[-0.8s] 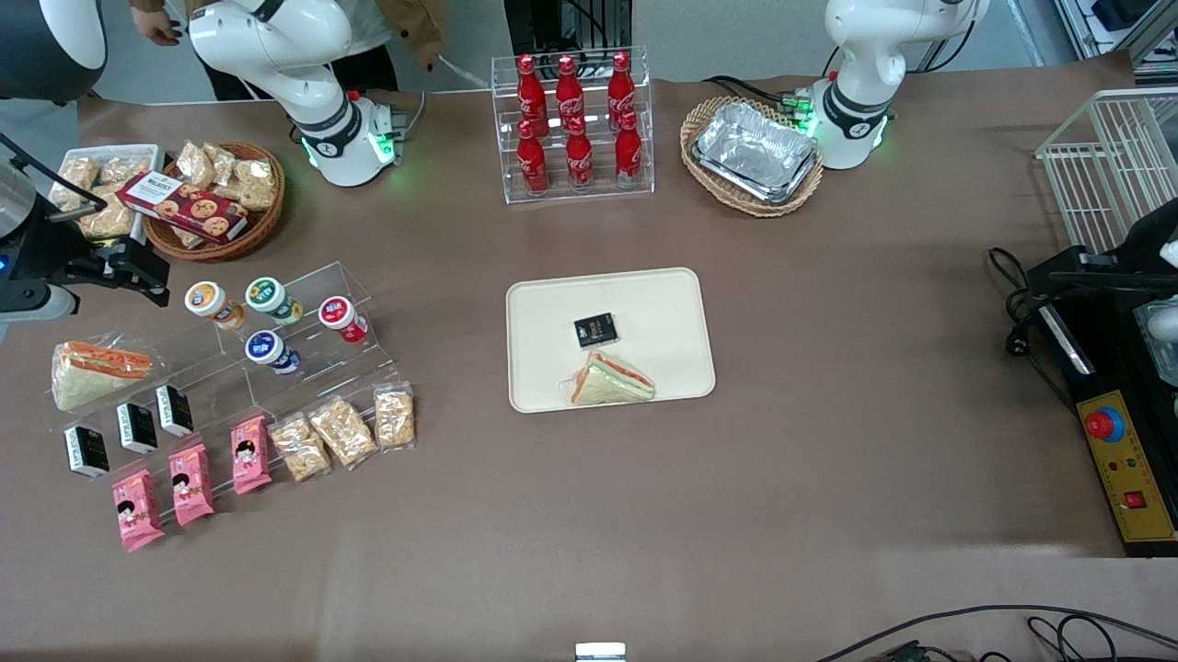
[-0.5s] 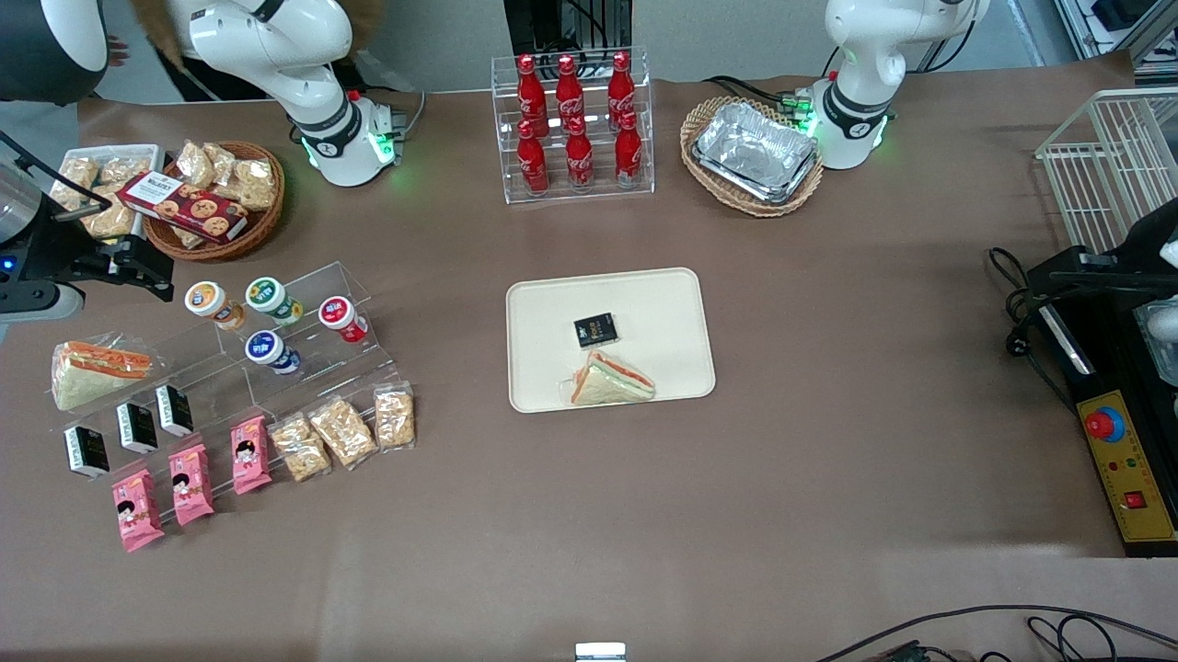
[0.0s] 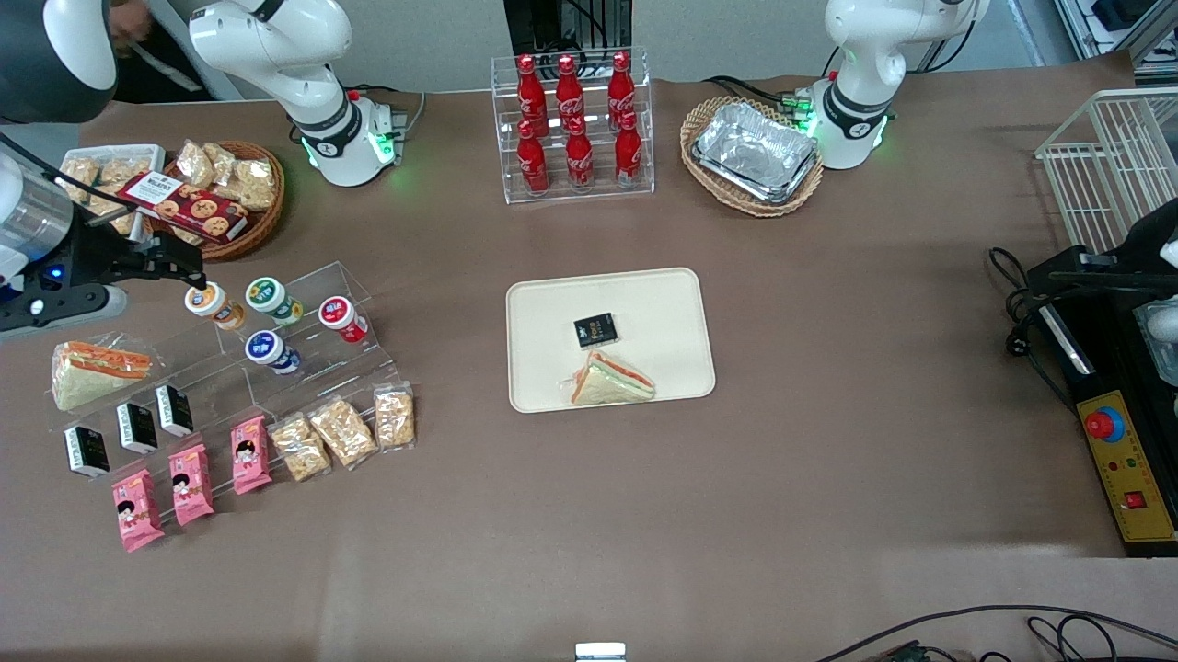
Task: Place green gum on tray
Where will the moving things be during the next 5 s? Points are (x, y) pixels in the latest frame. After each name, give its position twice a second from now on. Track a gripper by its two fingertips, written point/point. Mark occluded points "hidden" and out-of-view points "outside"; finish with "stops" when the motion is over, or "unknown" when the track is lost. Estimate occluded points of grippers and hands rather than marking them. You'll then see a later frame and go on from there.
green-lidded gum bottle: (272, 300) (272, 300) (272, 300) (272, 300) (272, 300) (271, 303) (254, 279) (341, 268) (453, 271) (516, 301) (539, 314)
gripper: (133, 300)/(204, 283) (180, 295)/(243, 279) (220, 295)/(275, 281) (233, 301)/(286, 288) (241, 307)/(290, 296) (253, 307)/(284, 300) (225, 279)/(260, 272) (287, 239)/(326, 235) (438, 260)/(472, 264) (506, 292)/(534, 301) (527, 304)/(553, 313)

